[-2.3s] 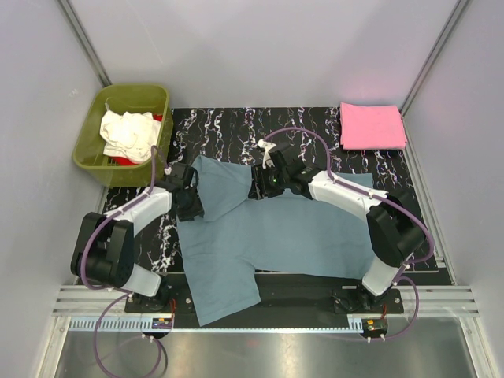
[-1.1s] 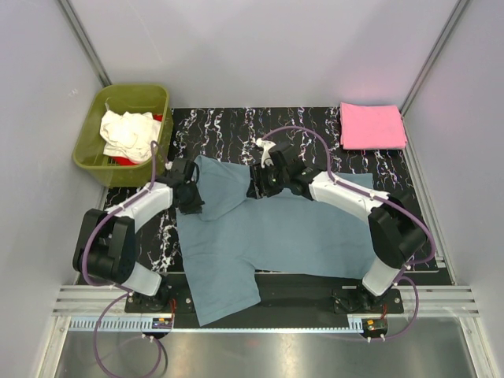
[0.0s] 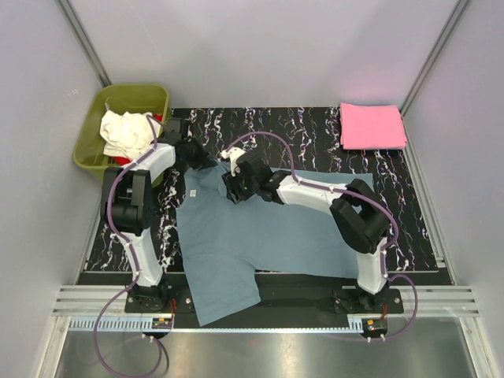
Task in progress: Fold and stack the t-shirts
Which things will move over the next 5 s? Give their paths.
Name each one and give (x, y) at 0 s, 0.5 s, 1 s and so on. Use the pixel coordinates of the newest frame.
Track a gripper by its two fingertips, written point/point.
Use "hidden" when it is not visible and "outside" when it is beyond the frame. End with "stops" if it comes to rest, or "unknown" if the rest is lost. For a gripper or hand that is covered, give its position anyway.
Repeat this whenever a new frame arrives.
robot's left gripper: (216, 164)/(216, 164) (216, 156)/(216, 156) (216, 156)/(216, 156) (216, 157)/(216, 157) (216, 152)/(216, 152) (217, 154)/(217, 154) (216, 154)/(216, 154) (206, 152)/(206, 152) (201, 170)/(201, 170) (194, 191)/(194, 191) (202, 215)/(202, 215)
robot's right gripper: (229, 197)/(237, 191) (228, 195)/(236, 189) (229, 195)/(236, 189) (227, 194)/(235, 189) (227, 192)/(234, 187) (224, 191)/(230, 187) (230, 190)/(231, 190) (237, 185)/(237, 185) (248, 192)/(248, 192) (251, 203)/(251, 203) (256, 210)/(256, 210)

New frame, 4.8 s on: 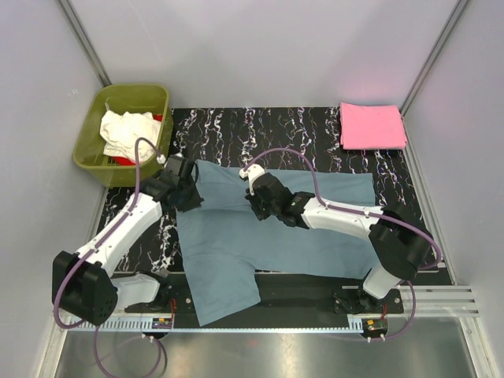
grey-blue t-shirt: (266, 234) (266, 235) (266, 235) (267, 235) (267, 236) (267, 236) (267, 236) (267, 235) (270, 226) (270, 222) (270, 222)
robot's left gripper: (199, 204)/(199, 204) (204, 224)/(204, 224) (209, 232)/(209, 232) (212, 238)/(212, 238) (216, 245)/(221, 243) (183, 198)/(198, 189) (194, 181)/(205, 175) (200, 177)/(210, 171) (199, 166)/(210, 161) (195, 158)/(208, 152) (180, 215)/(194, 208)
robot's right gripper: (254, 207)/(254, 207) (258, 213)/(258, 213) (260, 218)/(260, 218) (262, 220)/(262, 220) (264, 222)/(264, 222) (265, 225)/(266, 224) (277, 189)/(285, 188) (338, 185)/(345, 188) (362, 190)/(369, 194) (365, 179)/(374, 185) (320, 208)/(331, 213)

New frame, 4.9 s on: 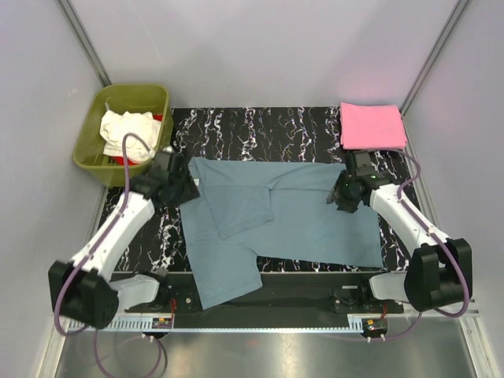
grey-blue t-shirt: (270, 222) (270, 222) (270, 222) (270, 222) (271, 221) (275, 215) stops
robot's left gripper: (183, 201)/(197, 194) (175, 237)/(186, 227) (162, 240)/(170, 227) (147, 217)/(154, 203) (143, 217)/(151, 203) (169, 253)/(177, 237) (188, 238)/(195, 226) (203, 230)/(212, 223) (206, 228)/(215, 223) (207, 217)/(215, 217) (213, 218)/(220, 220)
robot's right gripper: (328, 203)/(338, 208) (263, 251)/(275, 244) (219, 297)/(223, 282) (203, 313)/(204, 299) (201, 296)/(201, 296) (209, 240)/(209, 240) (213, 234)/(213, 234) (218, 221)/(218, 221) (218, 219)/(218, 219) stops

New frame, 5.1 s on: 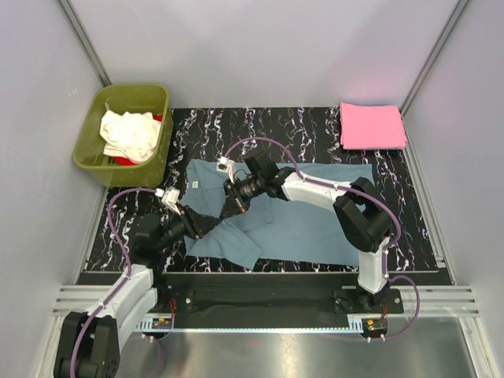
grey-blue t-shirt: (277, 212) (277, 212) (277, 212) (282, 210) (286, 206) (283, 199) stops
robot's left gripper: (214, 218)/(221, 219) (218, 222)/(225, 224) (221, 223)/(221, 223) (213, 202)/(213, 202) (210, 183)/(210, 183) (206, 156)/(206, 156) (209, 155)/(209, 155) (210, 154)/(210, 154) (210, 154)/(210, 154) (206, 164)/(206, 164) (199, 190)/(199, 190)
robot's right gripper: (221, 218)/(221, 218) (221, 218)/(221, 218) (221, 219)/(221, 219) (249, 195)/(259, 197) (339, 220)/(348, 230) (354, 233)/(361, 243) (352, 240)/(357, 250) (352, 247)/(354, 258) (357, 257)/(357, 258) (373, 242)/(373, 242) (380, 241)/(380, 241)

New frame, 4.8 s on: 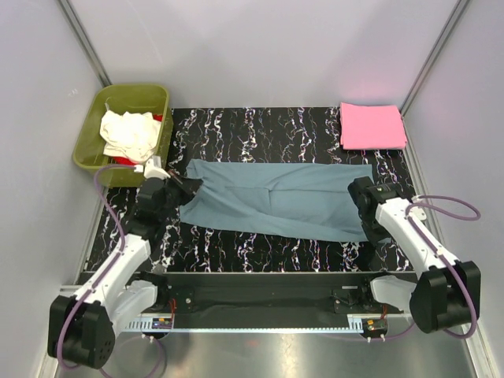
robot's left gripper: (201, 181)/(201, 181) (194, 179)/(194, 179) (201, 165)/(201, 165) (207, 162)/(207, 162) (200, 166)/(200, 166) (197, 161)/(197, 161) (200, 164)/(200, 164) (193, 161)/(209, 158) (195, 210)/(209, 206) (179, 215)/(193, 210) (200, 213)/(213, 208)
robot's right gripper: (377, 241)/(377, 241) (375, 225)/(375, 225) (367, 205)/(367, 205) (371, 205)/(371, 205) (365, 200)/(365, 200) (364, 193)/(364, 193) (363, 192)/(363, 192) (355, 191)/(362, 197) (362, 205)/(368, 211) (363, 211)/(369, 217) (365, 215)/(370, 221)

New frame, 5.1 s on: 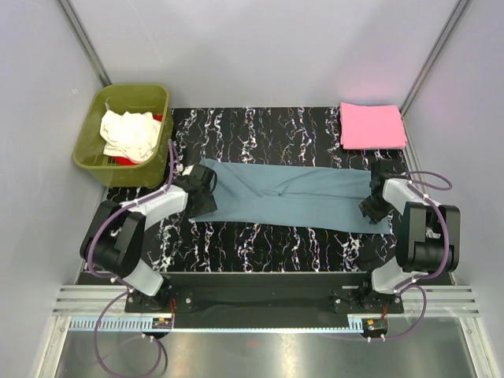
robot's left gripper: (197, 215)/(210, 211) (191, 202)/(209, 196) (201, 160)/(219, 156) (211, 168)/(227, 166) (225, 165)/(230, 164) (236, 162)/(236, 162) (232, 176)/(232, 176) (224, 175)/(224, 175) (221, 174)/(221, 174) (205, 178)/(216, 172) (200, 179)/(215, 174)
robot's right gripper: (366, 216)/(372, 222) (358, 195)/(368, 204) (304, 158)/(316, 163) (301, 157)/(313, 161) (289, 155)/(300, 158) (263, 155)/(270, 155) (248, 158)/(255, 158) (241, 181)/(248, 178) (231, 186)/(234, 182) (231, 183)/(231, 183) (229, 190)/(229, 190)

